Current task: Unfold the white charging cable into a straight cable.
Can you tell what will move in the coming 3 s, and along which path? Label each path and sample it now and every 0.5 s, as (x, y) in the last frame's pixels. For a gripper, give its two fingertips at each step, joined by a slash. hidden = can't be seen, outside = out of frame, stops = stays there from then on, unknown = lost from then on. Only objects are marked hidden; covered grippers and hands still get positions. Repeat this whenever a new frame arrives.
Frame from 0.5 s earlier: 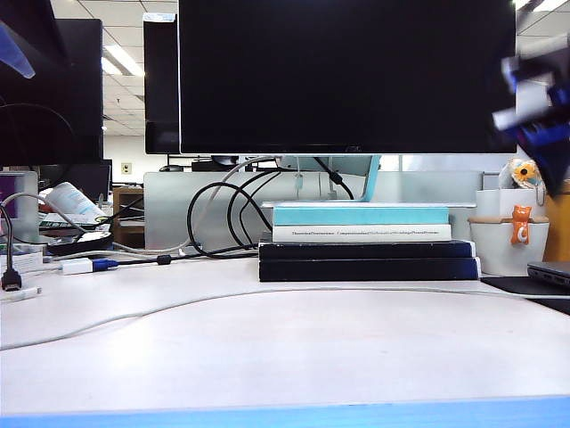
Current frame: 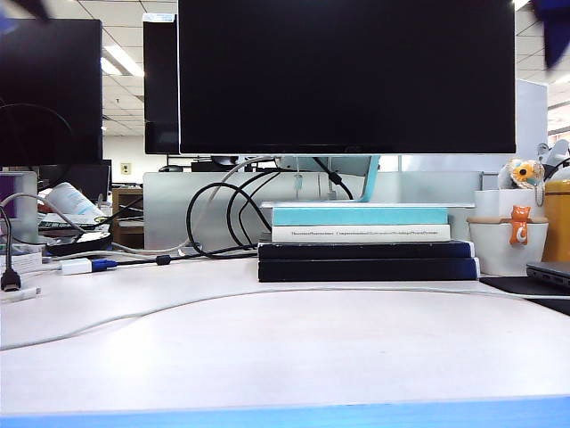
robot's left gripper: (16, 30)/(51, 22) outside outside outside outside outside outside
robot's right gripper: (552, 71)/outside (564, 13)/outside (537, 5)/(564, 12) (543, 115)/(547, 115) (564, 119)/outside (565, 92)/outside outside

